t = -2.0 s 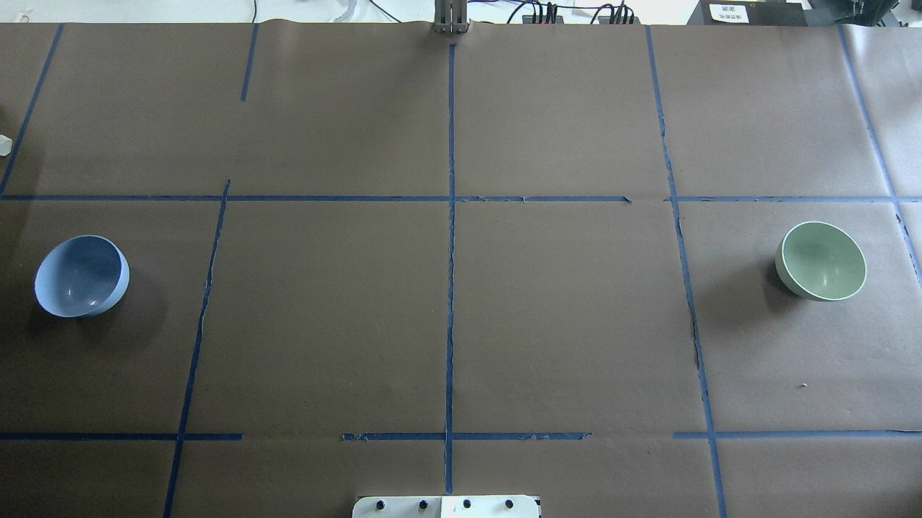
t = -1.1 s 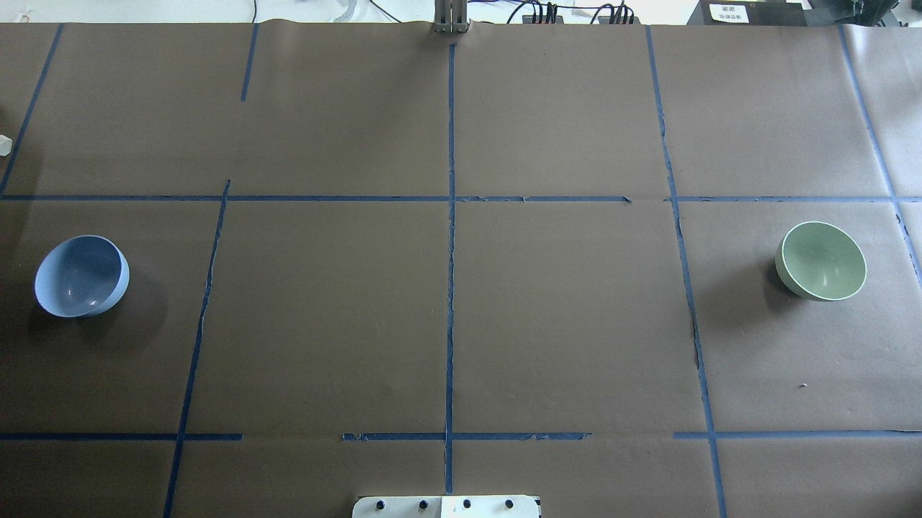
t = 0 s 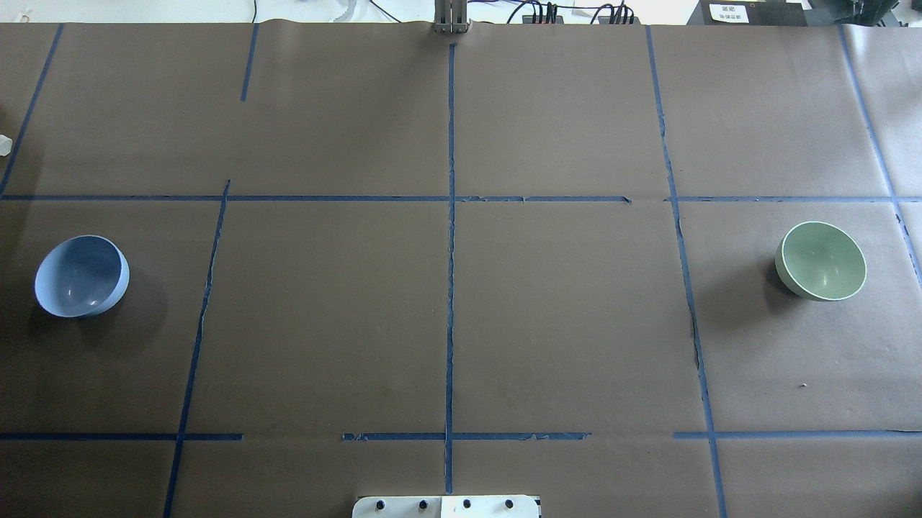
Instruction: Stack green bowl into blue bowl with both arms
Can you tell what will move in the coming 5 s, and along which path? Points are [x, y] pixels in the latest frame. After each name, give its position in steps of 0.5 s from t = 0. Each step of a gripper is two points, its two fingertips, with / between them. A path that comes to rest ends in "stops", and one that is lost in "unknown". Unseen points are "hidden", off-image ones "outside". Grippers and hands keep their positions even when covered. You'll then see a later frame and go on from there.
blue bowl: [82, 276] [82, 276] [85, 276] [149, 253] [269, 231] [367, 258] [458, 284] stops
green bowl: [821, 260] [821, 260] [821, 260] [821, 260] [821, 260] [821, 260] [821, 260] [821, 260] [821, 260] [821, 260] [749, 248]
robot's left gripper: outside outside/[38, 273] [24, 281]/[65, 277] [95, 257]/[98, 257] [260, 240]/[262, 239] [400, 278]/[403, 277] [414, 292]/[417, 292] [390, 286]/[428, 280] [343, 281]/[398, 271] [336, 279]/[391, 268] [333, 275]/[388, 264]
robot's right gripper: outside outside outside outside outside outside outside [914, 254]/outside [849, 230]/[896, 228] [825, 248]/[863, 248] [825, 259]/[833, 258]

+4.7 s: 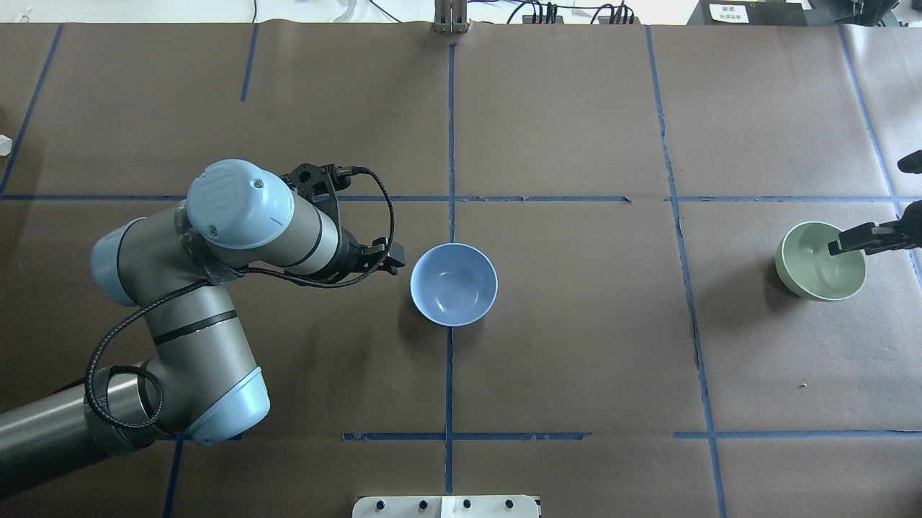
green bowl: [821, 260] [714, 243] [606, 225] [500, 238] [472, 257] [450, 273] [453, 279] stops
robot's left gripper: [336, 278]/[391, 268] [315, 268]/[371, 256] [221, 253]/[280, 234] [195, 254]/[254, 234] [196, 255]/[255, 234] [196, 254]/[254, 233] [187, 254]/[247, 234] [76, 247]/[138, 249] outside outside outside
robot's right gripper: [826, 252]/[857, 252] [817, 258]/[820, 258] [679, 233]/[681, 234] [488, 265]/[491, 266] [475, 285]/[478, 286] [479, 292]/[484, 294] [484, 272]/[531, 295] [648, 230]/[700, 248] [859, 210]/[916, 208] outside outside

